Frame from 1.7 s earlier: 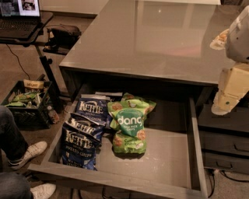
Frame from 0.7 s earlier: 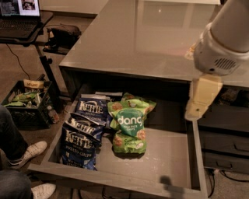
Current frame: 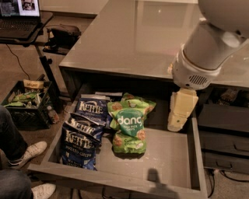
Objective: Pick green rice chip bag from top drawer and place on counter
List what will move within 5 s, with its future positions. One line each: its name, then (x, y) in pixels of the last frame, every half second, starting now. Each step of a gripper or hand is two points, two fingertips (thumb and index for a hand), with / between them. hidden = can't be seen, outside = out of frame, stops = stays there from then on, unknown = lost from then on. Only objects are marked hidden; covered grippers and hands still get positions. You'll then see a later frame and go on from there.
green rice chip bag: (129, 126) (129, 126) (129, 126) (129, 126) (129, 126) (129, 127) (129, 129) (127, 144) stops
robot gripper: (173, 129)/(170, 71) (153, 129)/(154, 80) (142, 130)/(144, 87) (136, 131)/(139, 91) (134, 131)/(136, 94) (131, 132)/(133, 98) (128, 134)/(131, 102) (129, 126)/(130, 114) (128, 122)/(130, 118) stops
human hand: outside outside outside (5, 113)/(5, 123) (9, 113)/(9, 123) (9, 118)/(9, 127) (3, 124)/(1, 133) outside outside outside outside

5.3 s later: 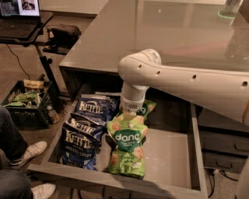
robot gripper: (128, 122)/(130, 118) (129, 130)/(131, 108) (129, 135)/(131, 102) (133, 144)/(135, 109) (136, 155)/(138, 118) (134, 156)/(137, 118) (130, 156)/(135, 119) (126, 156)/(134, 120) (125, 158)/(133, 122) (125, 159)/(133, 125) (125, 161)/(133, 126)

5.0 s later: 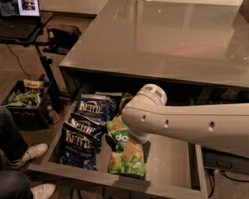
green rice chip bag: (127, 146) (127, 146) (127, 146) (127, 145) (127, 144) (128, 144) (133, 141) (138, 136) (141, 128) (145, 119) (153, 110)
robot gripper: (125, 161)/(133, 126) (125, 162)/(134, 129) (126, 162)/(134, 134) (127, 162)/(133, 140) (128, 161)/(133, 147) (130, 160)/(135, 147) (137, 157)/(141, 145) (142, 152)/(146, 140) (145, 141)/(148, 130) (149, 131)/(152, 121) (157, 121)/(160, 112)

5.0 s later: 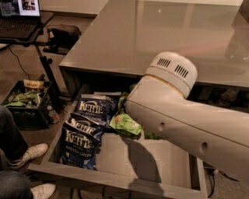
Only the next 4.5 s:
green rice chip bag: (153, 110) (162, 94) (168, 77) (169, 58) (168, 42) (164, 33) (155, 36) (149, 42) (149, 44) (149, 45)
robot gripper: (157, 121)/(160, 112) (166, 103)/(169, 95) (172, 86)/(174, 78) (171, 69)/(174, 61) (169, 51)/(172, 43) (163, 38)/(167, 31) (154, 40)/(158, 32) (149, 47)/(153, 38) (148, 48)/(152, 40) (148, 50)/(151, 42)

